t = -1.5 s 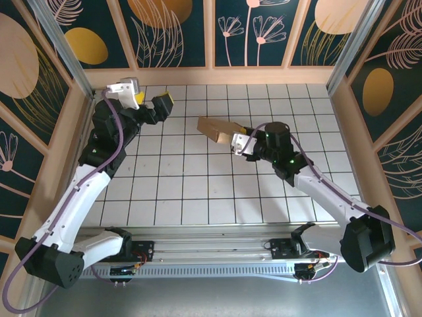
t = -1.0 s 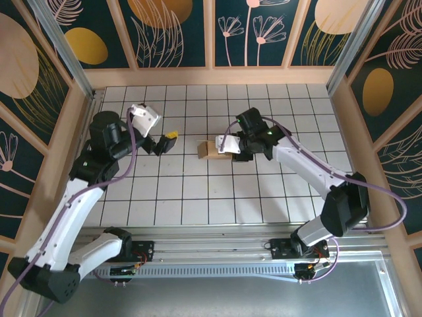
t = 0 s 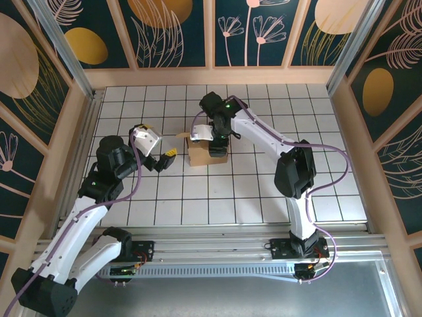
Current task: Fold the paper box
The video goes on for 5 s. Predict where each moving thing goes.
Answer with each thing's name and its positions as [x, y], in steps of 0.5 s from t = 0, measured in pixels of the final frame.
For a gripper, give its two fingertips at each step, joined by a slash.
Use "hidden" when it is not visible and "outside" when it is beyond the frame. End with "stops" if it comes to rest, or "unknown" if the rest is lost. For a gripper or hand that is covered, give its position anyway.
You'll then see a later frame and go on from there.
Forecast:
robot's left gripper: [154, 129]/[174, 148] [154, 131]/[174, 150] [148, 123]/[169, 128] [163, 126]/[180, 132] [169, 129]/[183, 136] [170, 132]/[182, 139] [178, 136]/[183, 139] [184, 137]/[187, 139] [187, 137]/[187, 137] [188, 135]/[188, 135] [186, 134]/[186, 134]
robot's right gripper: [214, 153]/[214, 137] [210, 151]/[210, 128] [233, 117]/[245, 105] [239, 129]/[246, 122] [229, 139]/[234, 132] [232, 134]/[237, 128] [231, 129]/[232, 126] [229, 128]/[229, 128] [228, 128]/[228, 128] stops

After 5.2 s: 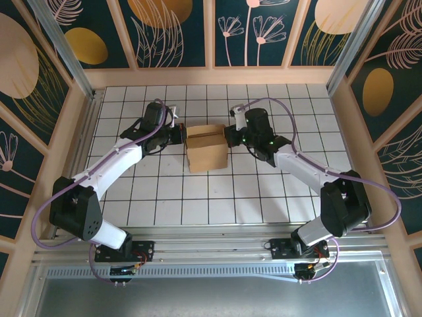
robot's left gripper: [185, 133]/[185, 133] [187, 129]/[187, 129] [188, 131]/[188, 131] [188, 131]/[189, 131] [188, 132]/[189, 132] [187, 134]/[189, 134] [181, 136]/[192, 133] [170, 130]/[183, 127] [185, 168]/[191, 164] [195, 182]/[202, 178] [167, 164]/[178, 152]
robot's right gripper: [225, 130]/[225, 130] [226, 127]/[226, 127] [227, 131]/[227, 131] [227, 131]/[227, 131] [227, 132]/[227, 132] [228, 135]/[228, 135] [226, 137]/[227, 137] [225, 141]/[231, 139] [217, 102]/[227, 98] [224, 111]/[236, 110] [215, 151]/[227, 153]

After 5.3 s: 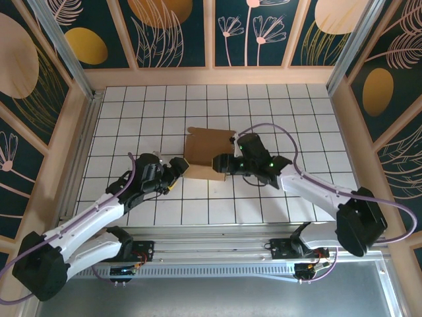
brown cardboard box: [208, 153] [207, 163] [206, 167] [205, 159] [205, 151] [204, 143] [206, 136] [207, 130] [210, 127] [214, 127] [217, 132]
robot's left gripper: [177, 179]/[187, 166] [171, 188]/[185, 180] [177, 192]/[186, 189] [188, 175]/[195, 172] [167, 149]/[183, 145] [170, 121]/[185, 120] [178, 129]/[183, 129] [182, 127]/[182, 127] [190, 107]/[190, 107] [193, 117]/[193, 117] [195, 125]/[195, 125]
robot's right gripper: [214, 164]/[226, 165] [219, 187]/[232, 188] [223, 190]/[231, 192] [228, 174]/[230, 174] [215, 149]/[229, 148] [222, 107]/[233, 105] [220, 124]/[225, 123] [223, 118]/[223, 118] [231, 98]/[231, 98] [232, 111]/[233, 110] [229, 127]/[233, 126]

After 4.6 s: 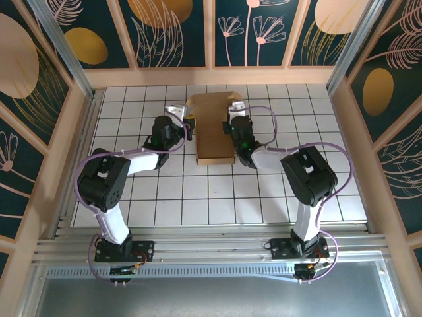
brown cardboard box: [214, 127] [218, 133] [222, 139] [227, 146] [229, 149] [231, 154] [231, 159] [231, 162] [228, 165] [223, 170] [222, 174]
robot's left gripper: [193, 118]/[193, 118] [195, 125]/[195, 125] [201, 129]/[201, 129] [206, 136]/[206, 136] [211, 138]/[211, 138] [211, 147]/[211, 147] [213, 153]/[213, 153] [213, 154]/[213, 154] [209, 157]/[211, 157] [193, 162]/[201, 163] [170, 163]/[182, 158]
robot's right gripper: [232, 112]/[233, 112] [229, 128]/[233, 127] [234, 134]/[238, 133] [239, 141]/[242, 140] [242, 145]/[246, 144] [244, 150]/[248, 149] [240, 156]/[256, 152] [241, 119]/[257, 116] [232, 148]/[240, 148] [233, 164]/[241, 164] [230, 169]/[240, 168]

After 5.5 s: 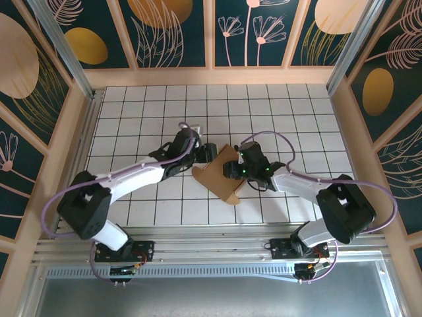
brown cardboard box: [222, 174] [223, 175] [225, 174] [228, 170] [231, 170] [234, 168] [235, 163] [237, 158] [241, 156] stops
robot's left gripper: [202, 150]/[214, 149] [210, 146]/[221, 149] [216, 162]/[223, 163] [209, 154]/[222, 155] [205, 151]/[219, 150] [211, 164]/[223, 160] [216, 163]/[222, 157] [222, 149]/[226, 142] [231, 148]/[238, 144] [231, 145]/[241, 145] [234, 144]/[246, 144]
robot's right gripper: [225, 169]/[235, 169] [243, 159]/[255, 166] [239, 176]/[249, 183] [243, 170]/[249, 174] [246, 169]/[250, 171] [249, 166]/[252, 168] [250, 162]/[253, 165] [251, 160]/[258, 166] stops

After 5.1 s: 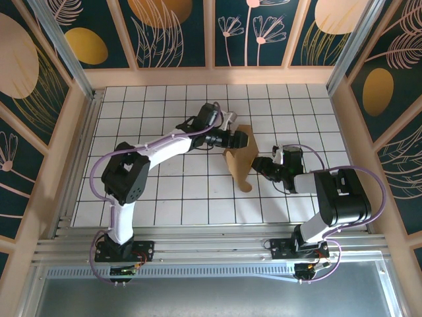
brown cardboard box: [241, 156] [238, 157] [235, 153] [232, 147] [231, 146] [229, 147] [226, 149] [228, 157] stops
robot's left gripper: [234, 142]/[248, 143] [229, 148]/[240, 149] [225, 148]/[234, 142] [222, 149]/[227, 140] [220, 147]/[224, 137] [209, 139]/[216, 122] [156, 98]/[172, 96] [157, 117]/[174, 120] [159, 116]/[176, 120] [166, 119]/[182, 125] [185, 127]/[197, 139]
robot's right gripper: [251, 164]/[257, 168] [253, 163]/[260, 168] [240, 164]/[258, 146] [234, 171]/[245, 149] [235, 157]/[240, 146] [235, 153]/[239, 144] [231, 153]/[231, 142] [231, 160]/[231, 151] [228, 163]/[229, 145] [225, 159]/[227, 138] [235, 125]/[245, 117]

